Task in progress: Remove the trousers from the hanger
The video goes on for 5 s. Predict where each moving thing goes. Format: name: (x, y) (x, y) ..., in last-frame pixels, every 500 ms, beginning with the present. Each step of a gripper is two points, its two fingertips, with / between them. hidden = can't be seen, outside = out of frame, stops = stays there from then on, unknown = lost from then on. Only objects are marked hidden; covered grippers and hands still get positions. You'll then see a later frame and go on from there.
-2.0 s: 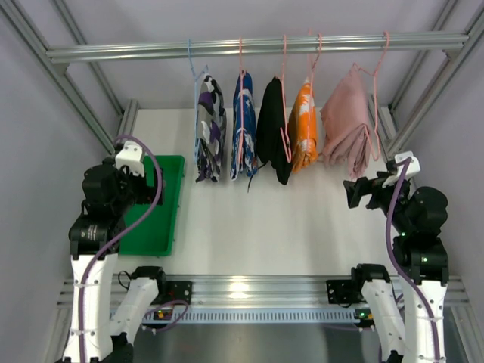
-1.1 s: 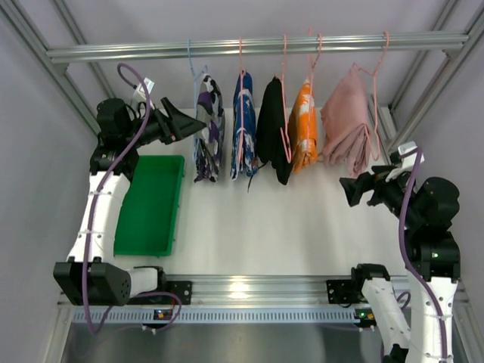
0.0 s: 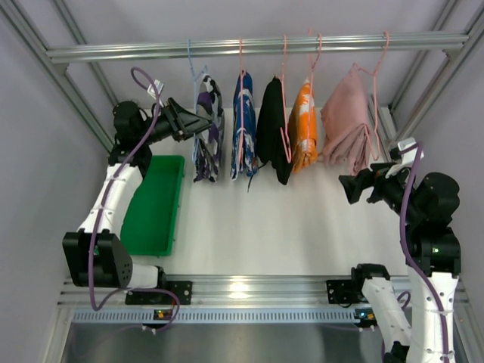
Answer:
purple camouflage trousers: (210, 129) (210, 129) (210, 131) (204, 133) (195, 135) (199, 128) (210, 112) (204, 131) (203, 149) (195, 148) (191, 147)
light blue wire hanger: (197, 104) (198, 105) (199, 105) (193, 106) (186, 108) (188, 103) (191, 88) (188, 112) (187, 135) (180, 135) (176, 134)
robot's left gripper: (208, 124)/(210, 121) (211, 119)/(211, 118) (211, 117)/(211, 117) (207, 114)/(207, 114) (198, 117)/(198, 117) (205, 112)/(205, 112) (205, 100)/(205, 100) (201, 130)/(201, 130) (202, 156)/(202, 156) (195, 151)/(195, 151) (194, 154)/(194, 154)
robot's right gripper: (340, 175)/(369, 164) (341, 174)/(370, 164) (341, 174)/(370, 164) (340, 174)/(368, 164) (335, 169)/(360, 158) (334, 166)/(359, 156) (334, 166)/(359, 156) (331, 158)/(352, 148) (282, 133)/(295, 121) (204, 137)/(213, 131) (167, 142)/(175, 141)

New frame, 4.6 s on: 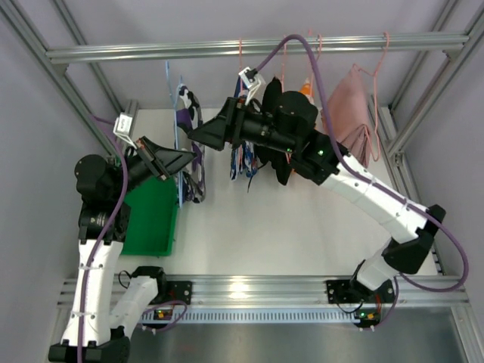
purple camouflage trousers: (191, 147) (191, 147) (192, 149) (194, 158) (197, 165) (205, 164) (209, 153) (213, 145) (207, 146) stops
light blue wire hanger: (177, 134) (176, 135) (176, 136) (180, 141) (186, 144) (188, 138) (191, 125) (192, 114) (189, 116) (187, 115) (183, 115)
robot's left gripper: (195, 152)/(195, 152) (194, 154)/(194, 154) (194, 154)/(194, 154) (152, 147)/(173, 153) (150, 180)/(176, 184) (161, 185)/(186, 196) (163, 170)/(186, 180) (164, 159)/(187, 170) (168, 152)/(190, 164) (166, 146)/(187, 155) (165, 142)/(188, 151)
robot's right gripper: (188, 136)/(198, 132) (162, 142)/(169, 141) (158, 136)/(158, 136) (166, 140)/(166, 140) (170, 139)/(170, 139) (171, 132)/(171, 132) (173, 118)/(173, 118) (174, 107)/(174, 107) (171, 108)/(171, 108) (169, 108)/(169, 108) (165, 106)/(165, 106)

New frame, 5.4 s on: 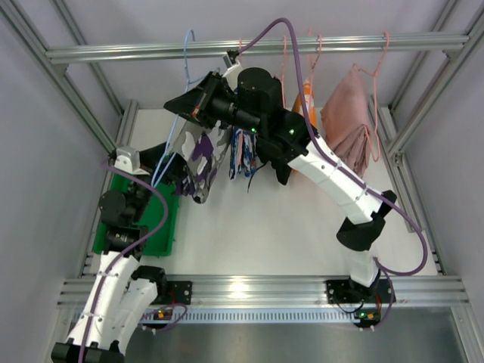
purple camouflage trousers: (202, 143) (201, 147) (198, 150) (186, 139) (162, 120) (122, 144) (75, 214) (94, 230) (118, 218) (141, 208) (151, 203)
light blue wire hanger: (180, 115) (187, 120) (201, 132) (207, 142) (210, 140) (211, 139) (214, 139) (215, 145) (217, 144) (223, 141) (237, 143)
robot's left gripper: (167, 142)/(183, 147) (175, 146)/(176, 146) (176, 141)/(177, 141) (165, 116)/(166, 116) (127, 85)/(128, 86) (67, 120)/(69, 120) (65, 199)/(67, 198) (73, 214)/(75, 213) (112, 177)/(113, 177) (133, 169)/(150, 167) (122, 151)/(155, 149)
robot's right gripper: (164, 107)/(164, 107) (179, 115)/(179, 115) (194, 126)/(194, 126) (199, 146)/(199, 146) (200, 150)/(200, 150) (200, 151)/(200, 151) (205, 152)/(205, 152) (206, 157)/(206, 157) (206, 157)/(206, 157) (210, 156)/(210, 156) (229, 162)/(229, 162)

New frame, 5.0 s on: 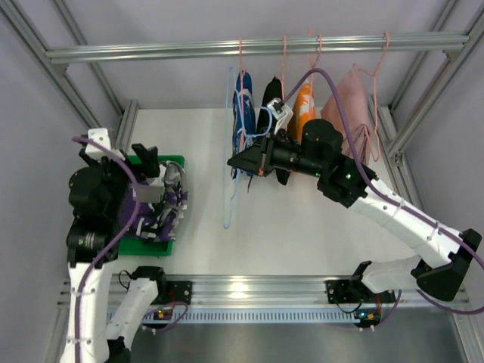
light blue wire hanger: (237, 143) (227, 141) (212, 139) (199, 141) (194, 138) (187, 135) (175, 128) (187, 105) (206, 89) (213, 97) (207, 98)
robot's left gripper: (122, 150)/(154, 147) (162, 172)/(185, 181) (168, 171)/(189, 185) (169, 164)/(190, 176) (172, 158)/(187, 166) (187, 162)/(187, 162) (173, 163)/(173, 163) (190, 120)/(190, 120) (206, 108)/(206, 108) (193, 110)/(219, 111) (161, 138)/(190, 144)
robot's right gripper: (228, 161)/(228, 161) (226, 160)/(226, 160) (199, 150)/(199, 150) (186, 150)/(186, 150) (178, 149)/(178, 149) (178, 149)/(178, 149) (177, 150)/(201, 149) (219, 147)/(238, 131) (272, 122)/(295, 114) (285, 124)/(308, 118) (326, 129)/(354, 121)

